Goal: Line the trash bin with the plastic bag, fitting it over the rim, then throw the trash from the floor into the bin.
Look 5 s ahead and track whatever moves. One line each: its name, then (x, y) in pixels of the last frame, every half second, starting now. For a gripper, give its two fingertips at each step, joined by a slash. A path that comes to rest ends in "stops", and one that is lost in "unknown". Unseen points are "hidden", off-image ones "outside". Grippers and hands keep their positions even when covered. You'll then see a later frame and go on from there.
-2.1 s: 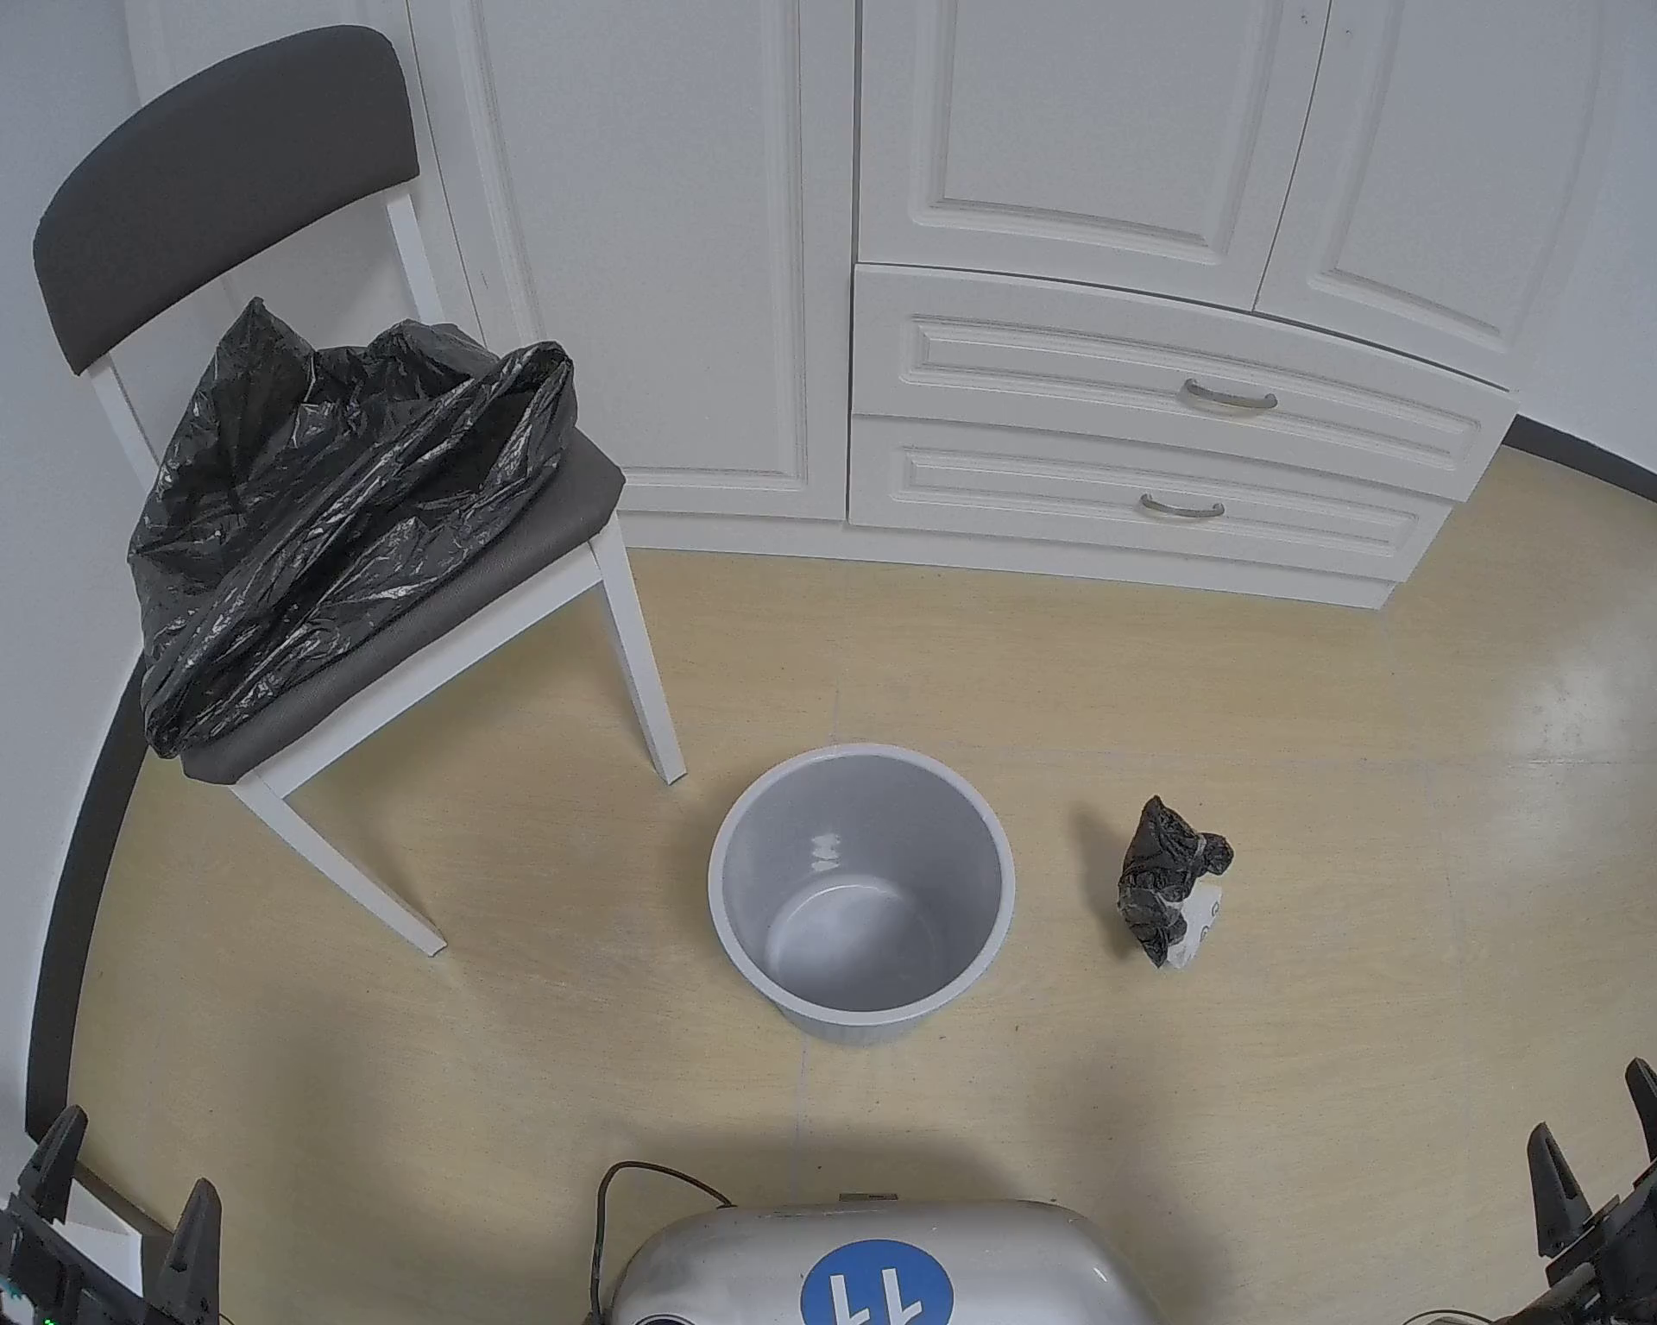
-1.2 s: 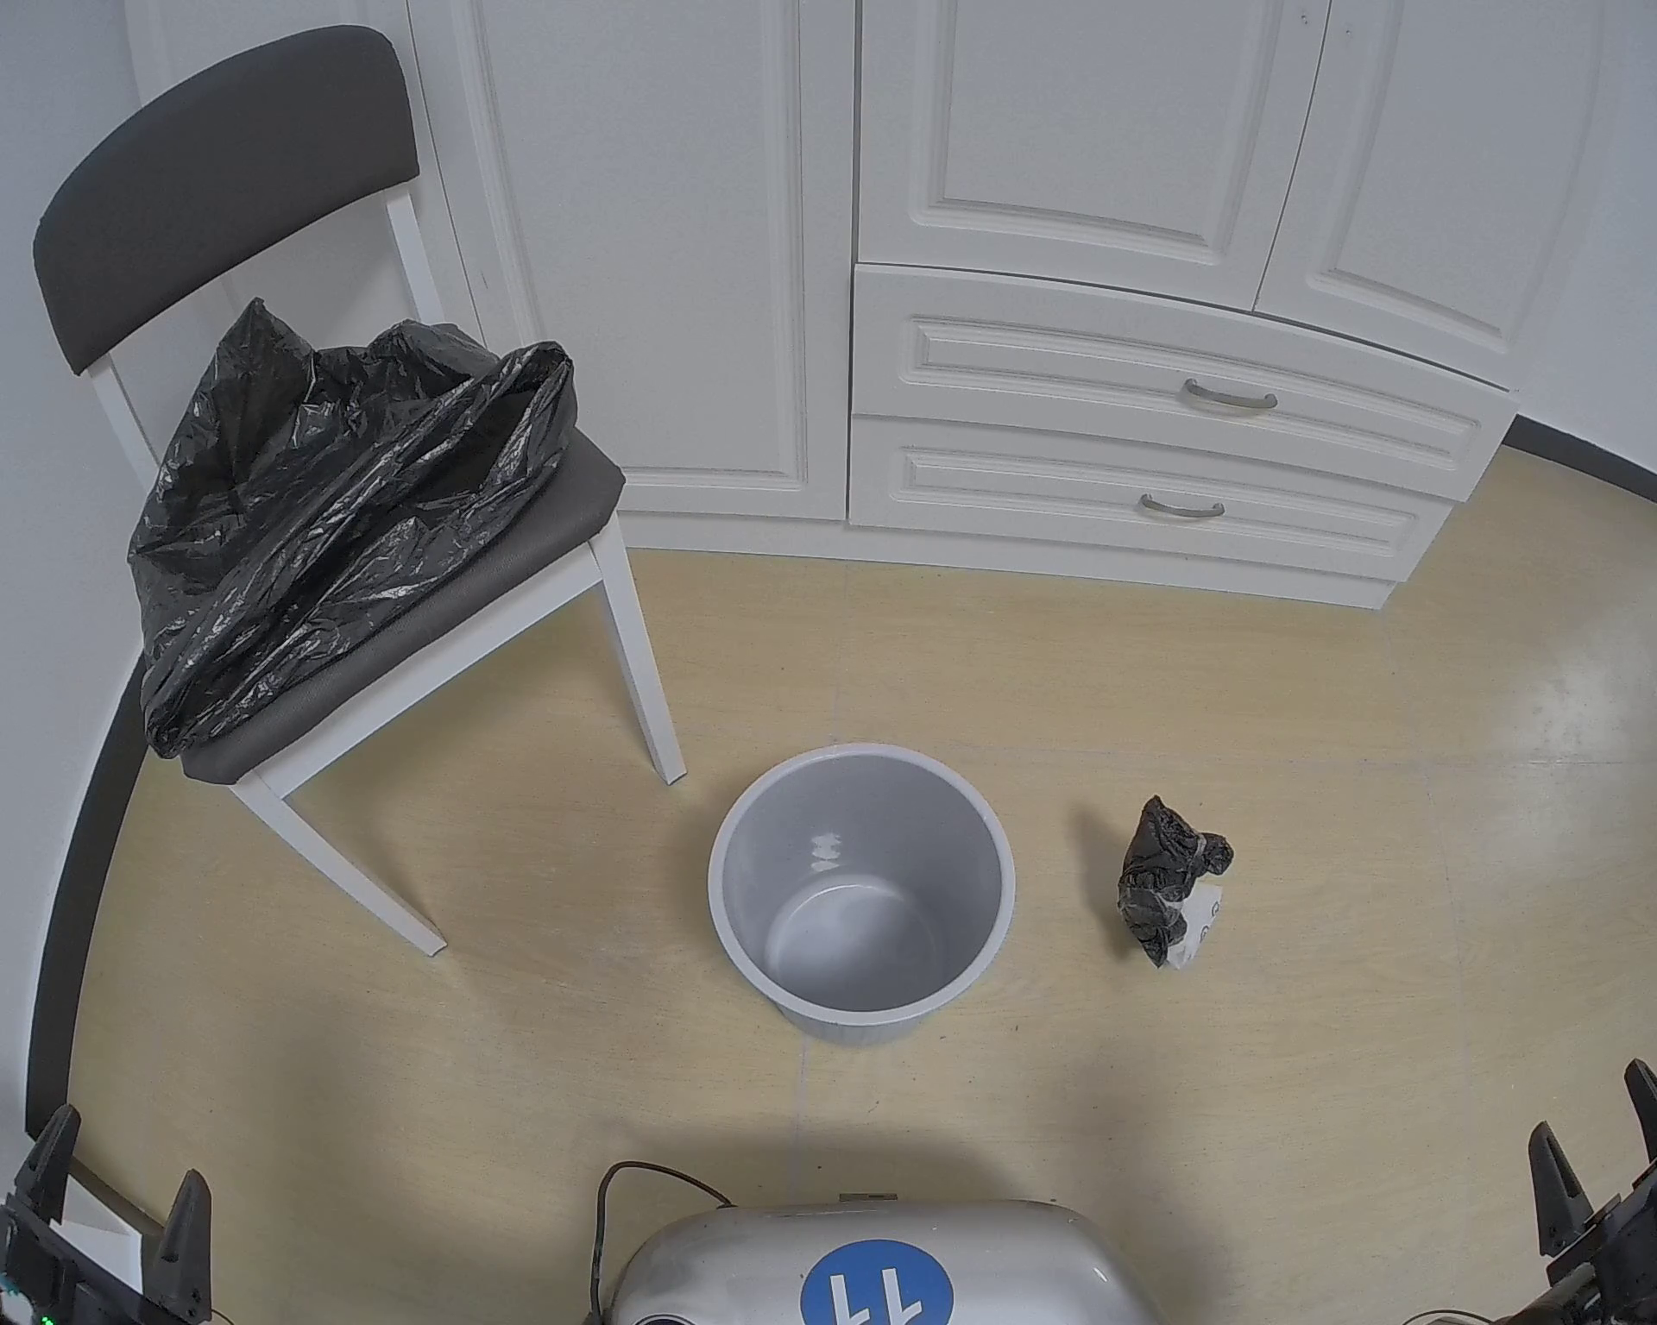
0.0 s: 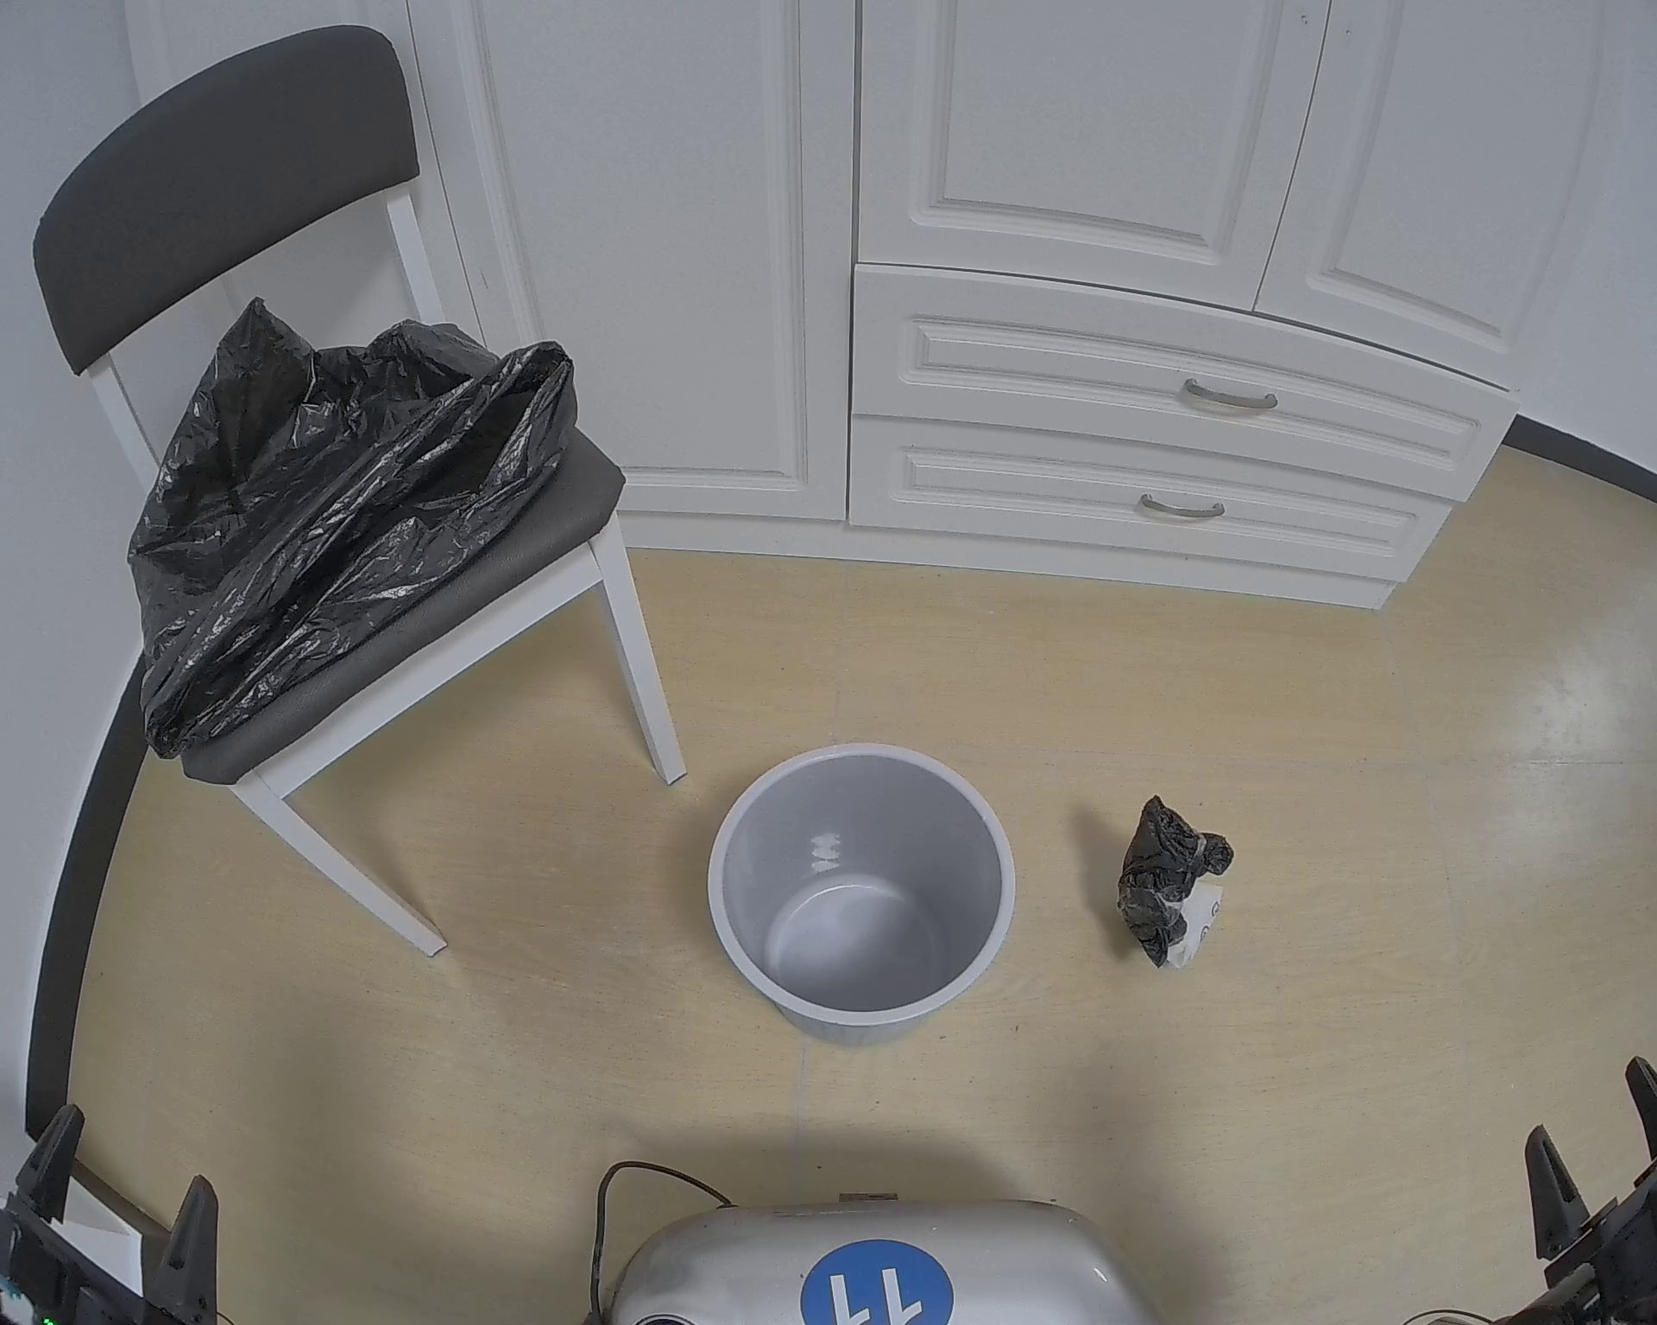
robot's left gripper: (79, 1112)/(200, 1179) (80, 1110)/(203, 1181) (46, 1069)/(167, 1159) (42, 1075)/(157, 1160) (69, 1109)/(186, 1190) (80, 1058)/(196, 1117) (66, 897)/(184, 931) (42, 825)/(162, 848) (49, 811)/(151, 816) (61, 771)/(153, 745) (79, 759)/(167, 726)
robot's right gripper: (1539, 1131)/(1631, 1066) (1539, 1132)/(1631, 1066) (1540, 1130)/(1633, 1064) (1599, 1085)/outside (1531, 1123)/(1620, 1042) (1501, 1060)/(1586, 985) (1465, 777)/(1546, 774) (1375, 742)/(1470, 755) (1348, 765)/(1447, 774) stops

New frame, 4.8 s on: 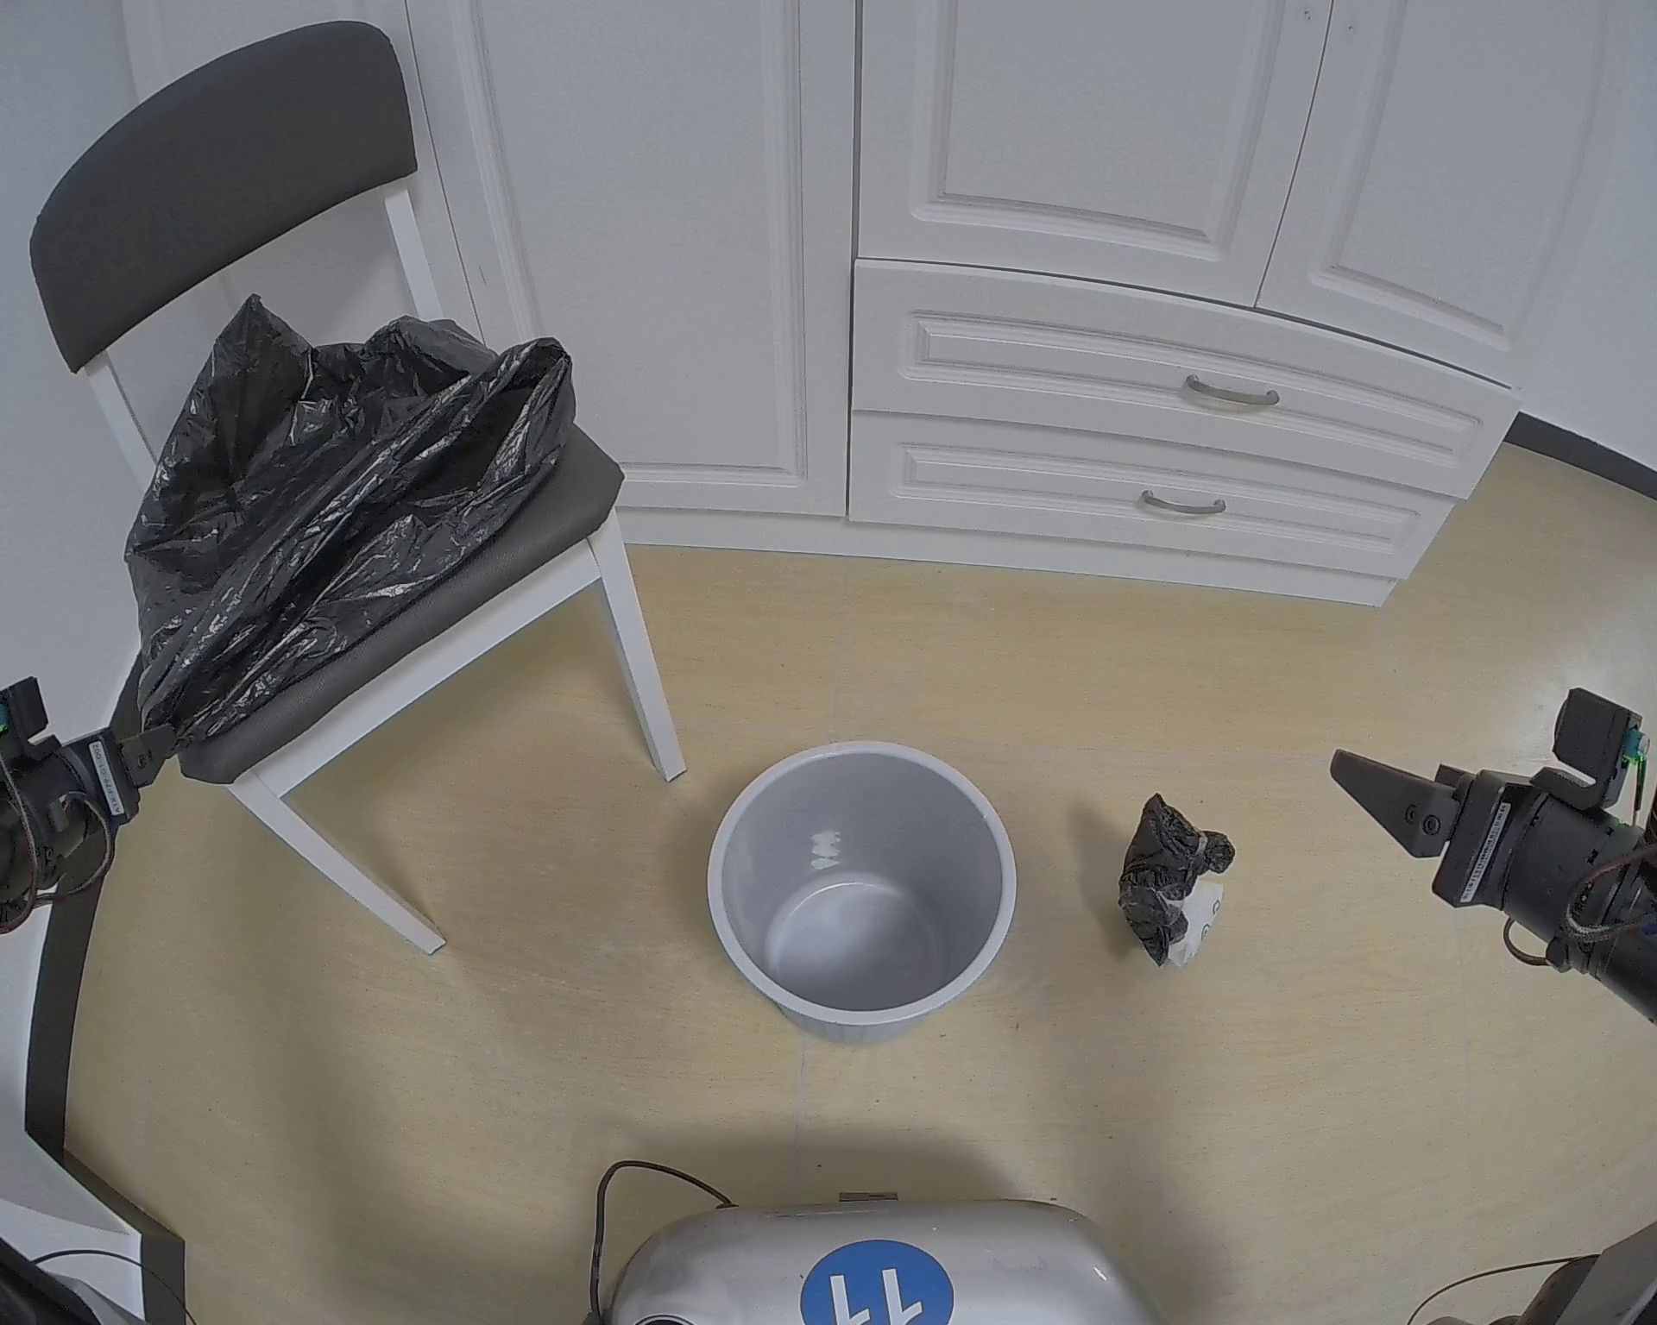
black plastic bag: (344, 507) (344, 507) (343, 506) (342, 505) (327, 515) (342, 509) (390, 530) (455, 643) (521, 778) (571, 896) (553, 950)
robot's left gripper: (73, 764)/(163, 732) (88, 765)/(172, 725) (96, 732)/(173, 680) (108, 744)/(185, 693) (146, 726)/(151, 723) (148, 679)/(152, 676) (260, 661)/(266, 659) (340, 678)/(345, 679) (281, 782)/(284, 788) (218, 709)/(216, 714) (192, 851)/(187, 862)
robot's right gripper: (1343, 761)/(1441, 775) (1344, 756)/(1442, 772) (1347, 753)/(1444, 769) (1352, 747)/(1448, 764) (1353, 756)/(1450, 770) (1374, 750)/(1468, 759) (1390, 737)/(1486, 720) (1383, 753)/(1480, 711) (1344, 871)/(1443, 790) (1251, 969)/(1358, 869) (1105, 911)/(1233, 839)

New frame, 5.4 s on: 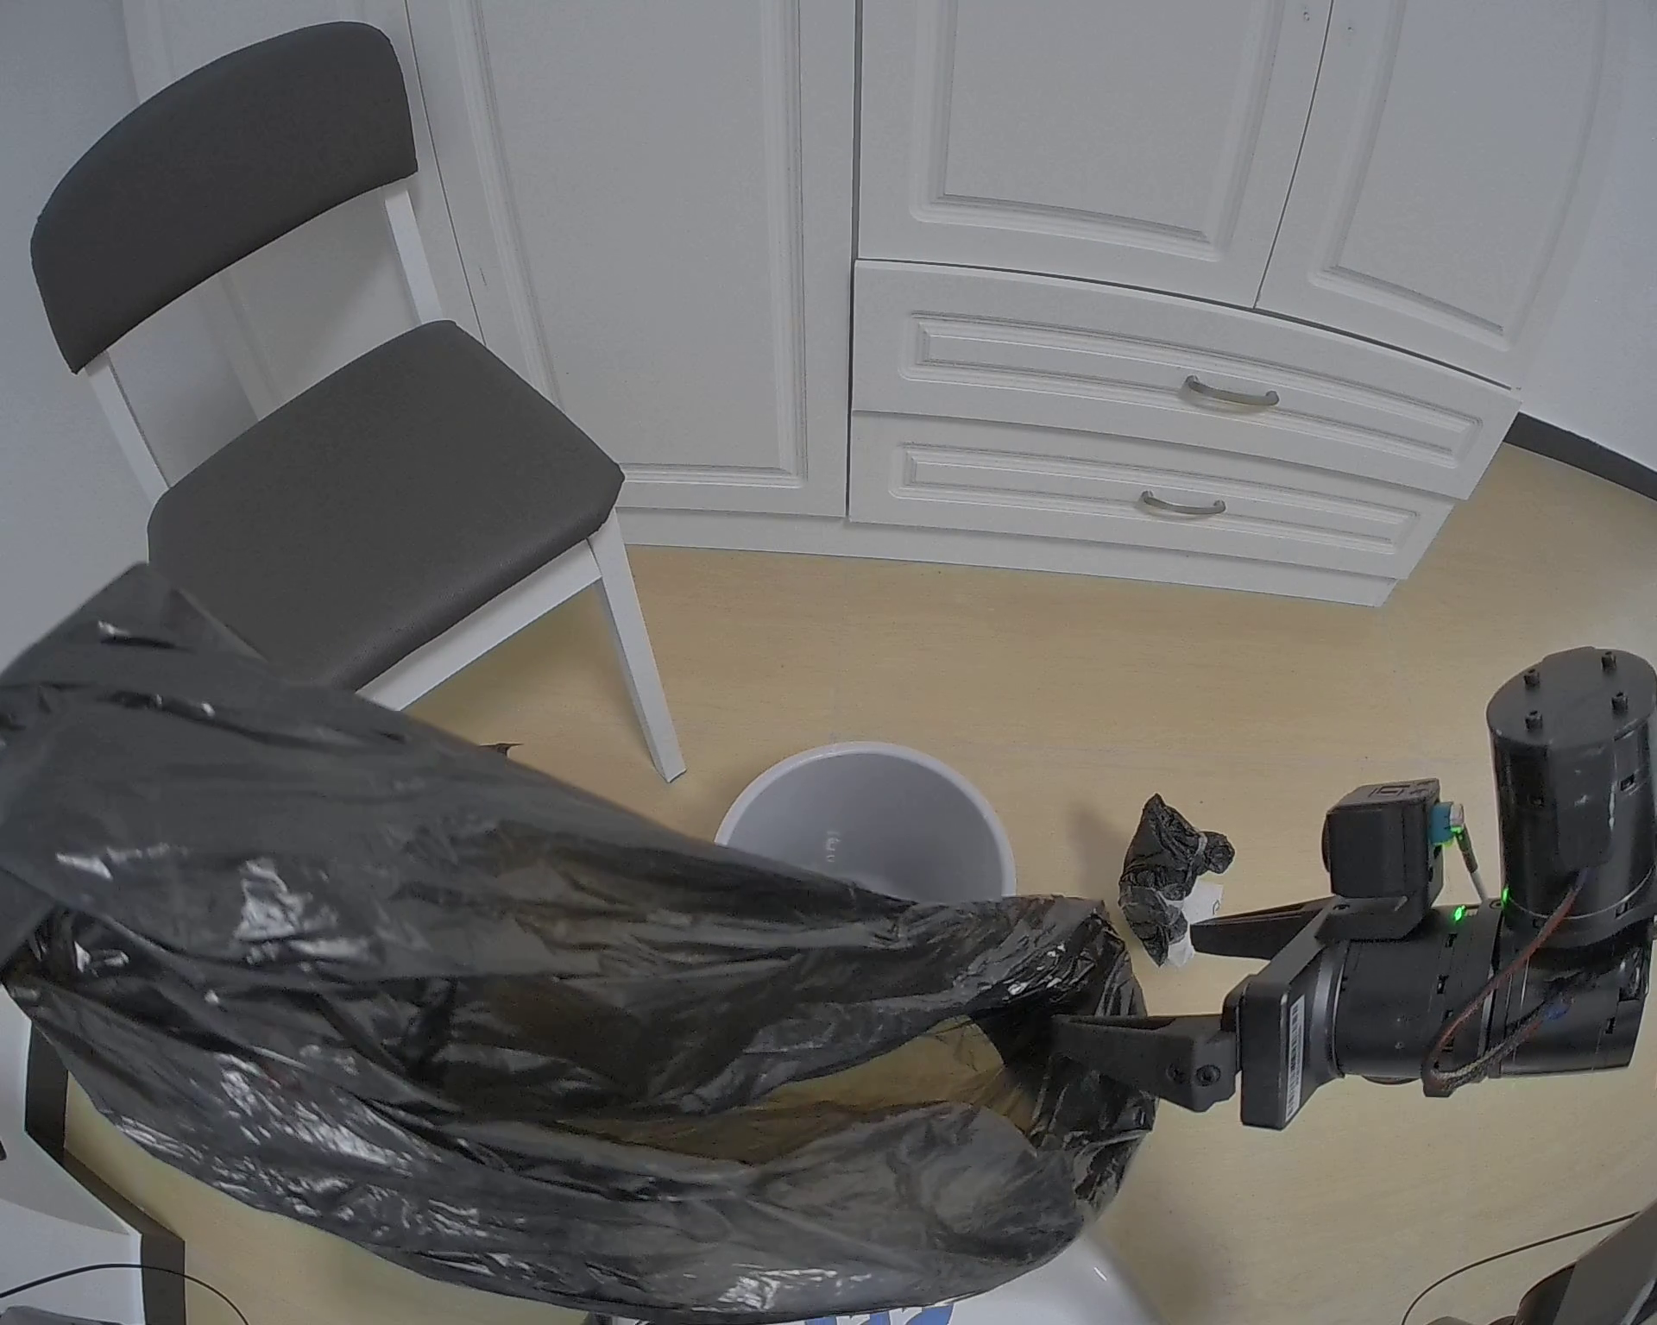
black plastic bag: (539, 994) (478, 1011) (448, 1000) (432, 982) (430, 978) (430, 982) (468, 977) (515, 968) (637, 965) (813, 945) (879, 914)
robot's left gripper: (97, 781)/(89, 794) (55, 753)/(45, 767) (11, 742)/(1, 756) outside outside (6, 745)/outside (23, 760)/(13, 776) (101, 795)/(93, 810) (262, 864)/(259, 877) (471, 890)/(475, 897) (482, 840)/(489, 844)
robot's right gripper: (1062, 1030)/(1194, 938) (980, 1139)/(1116, 1038) (877, 1138)/(1024, 1056) (840, 1167)/(990, 1089) (806, 1102)/(957, 1033) (809, 1118)/(957, 1047) (822, 1111)/(950, 1050) (898, 1061)/(906, 1057) (1014, 1008)/(1022, 1003) (1151, 873)/(1158, 869) (1236, 837)/(1242, 833)

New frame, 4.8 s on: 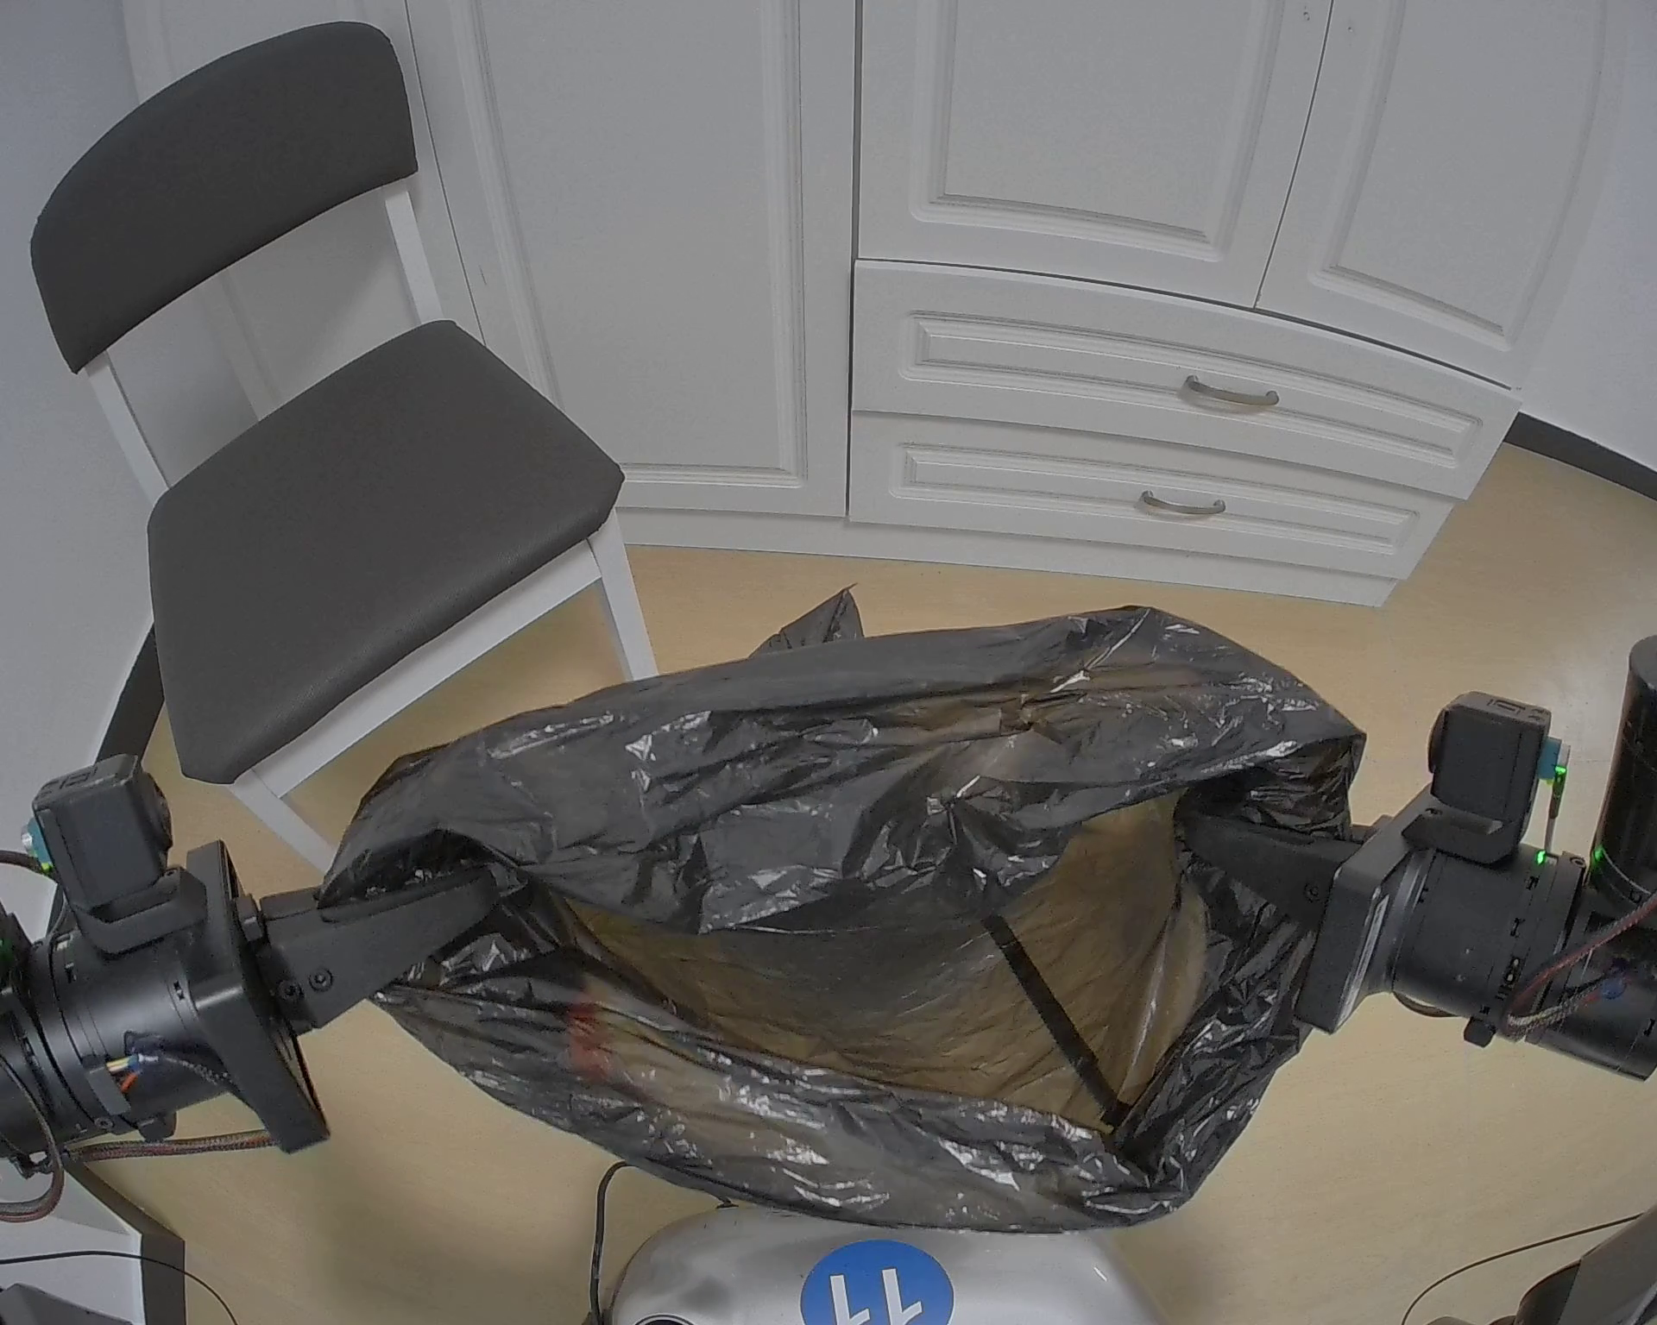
black plastic bag: (867, 911) (896, 920) (917, 926) (905, 926) (893, 926) (889, 921) (896, 950) (888, 972) (855, 916) (822, 861) (830, 830)
robot's left gripper: (478, 873)/(483, 879) (510, 855)/(518, 860) (520, 896)/(528, 902) (476, 878)/(485, 883) (490, 884)/(499, 888) (474, 891)/(483, 896) (537, 892)/(546, 899) (593, 966)/(601, 975) (709, 864)/(718, 871) (823, 830)/(832, 835) (885, 828)/(893, 831)
robot's right gripper: (1199, 824)/(1206, 820) (1265, 844)/(1271, 840) (1263, 884)/(1269, 878) (1299, 942)/(1306, 936) (1302, 957)/(1309, 950) (1335, 945)/(1342, 938) (1293, 941)/(1300, 933) (1268, 920)/(1275, 912) (1152, 841)/(1158, 833) (917, 918)/(924, 915) (926, 865)/(932, 864)

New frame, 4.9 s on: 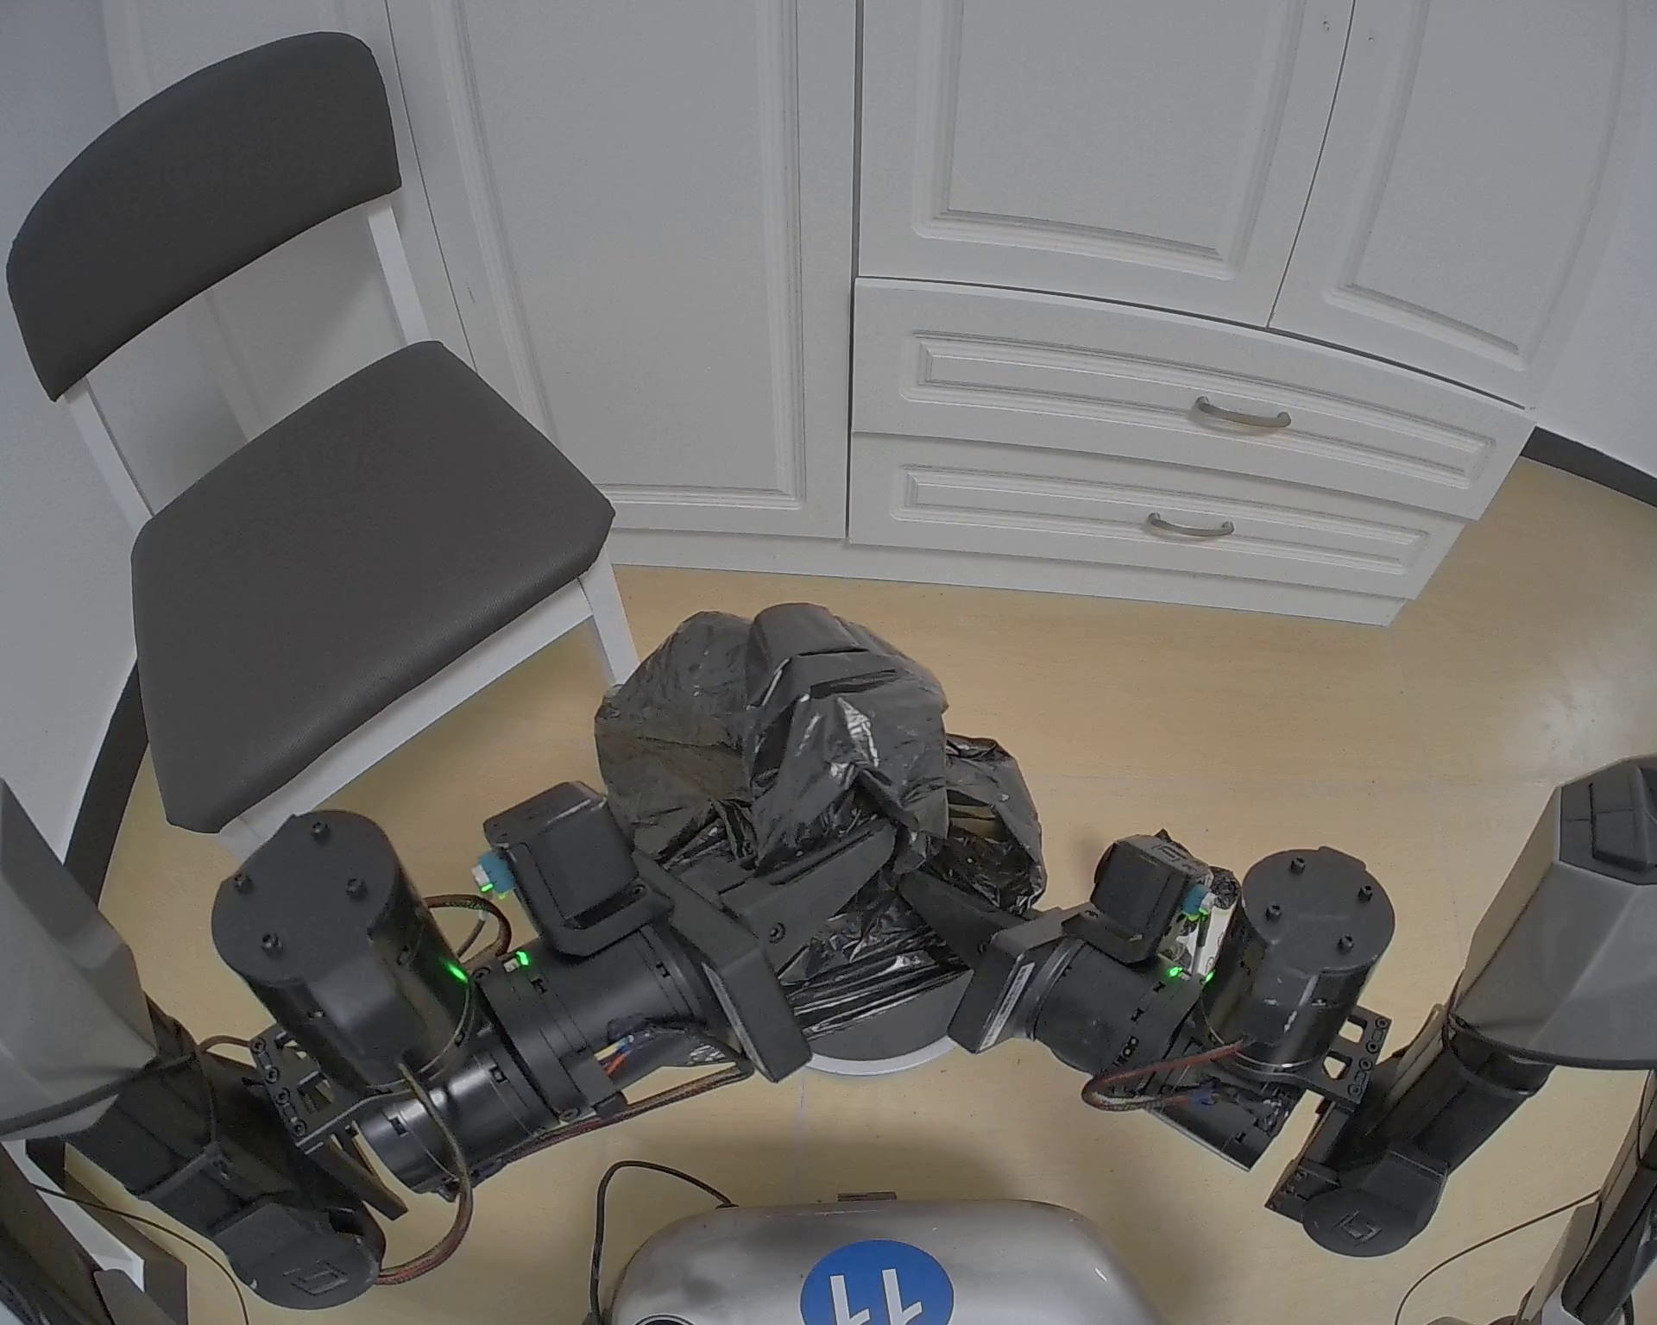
black plastic bag: (818, 825) (875, 849) (906, 895) (917, 886) (927, 876) (937, 867) (920, 887) (903, 907) (896, 914) (891, 916) (878, 911)
robot's left gripper: (873, 827)/(882, 830) (931, 862)/(940, 864) (959, 873)/(966, 872) (946, 921)/(952, 920) (892, 899)/(897, 898) (880, 908)/(886, 906) (842, 918)/(848, 917) (806, 884)/(812, 882) (769, 925)/(775, 925) (717, 929)/(724, 929) (672, 888)/(679, 888)
robot's right gripper: (909, 878)/(916, 877) (966, 885)/(972, 883) (1006, 902)/(1012, 901) (1022, 931)/(1027, 930) (1012, 902)/(1017, 902) (1089, 779)/(1093, 780) (1047, 812)/(1052, 812) (978, 894)/(983, 894) (1019, 875)/(1025, 874) (1051, 869)/(1057, 869) (1057, 879)/(1063, 879)

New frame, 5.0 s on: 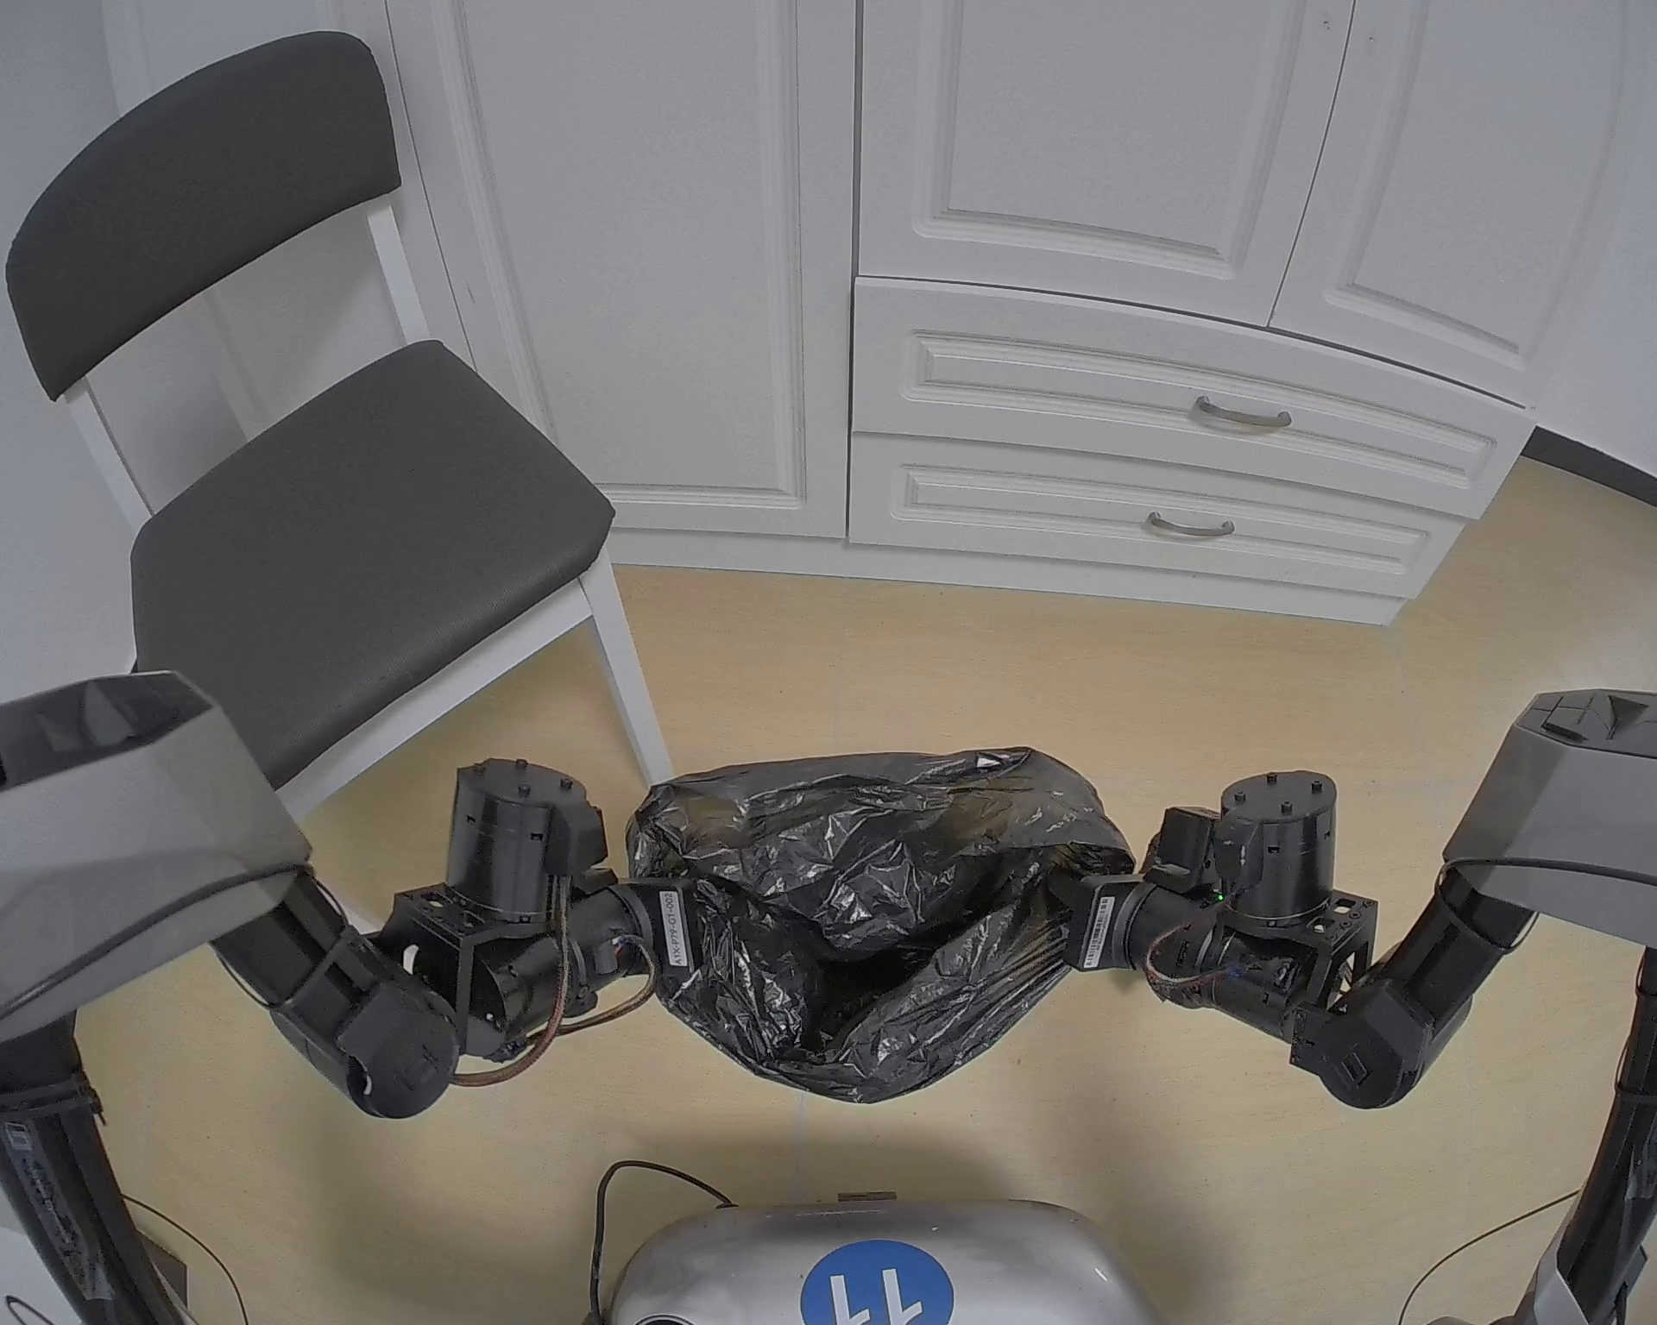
black plastic bag: (878, 911) (867, 929) (905, 929) (943, 929) (940, 940) (911, 959) (881, 977) stops
robot's left gripper: (672, 888)/(679, 888) (642, 871)/(649, 871) (683, 912)/(690, 911) (742, 916)/(748, 914) (727, 924)/(734, 922) (618, 997)/(625, 998) (662, 970)/(668, 971) (691, 950)/(698, 950) (683, 930)/(690, 930) stops
robot's right gripper: (1057, 879)/(1063, 879) (1070, 929)/(1076, 928) (1069, 952)/(1075, 951) (1157, 889)/(1163, 889) (1115, 902)/(1121, 902) (1109, 1016)/(1115, 1014) (1067, 998)/(1073, 996) (1054, 994)/(1060, 993) (1031, 1044)/(1134, 998) (1081, 1004)/(1182, 946) (1047, 1019)/(1137, 964)

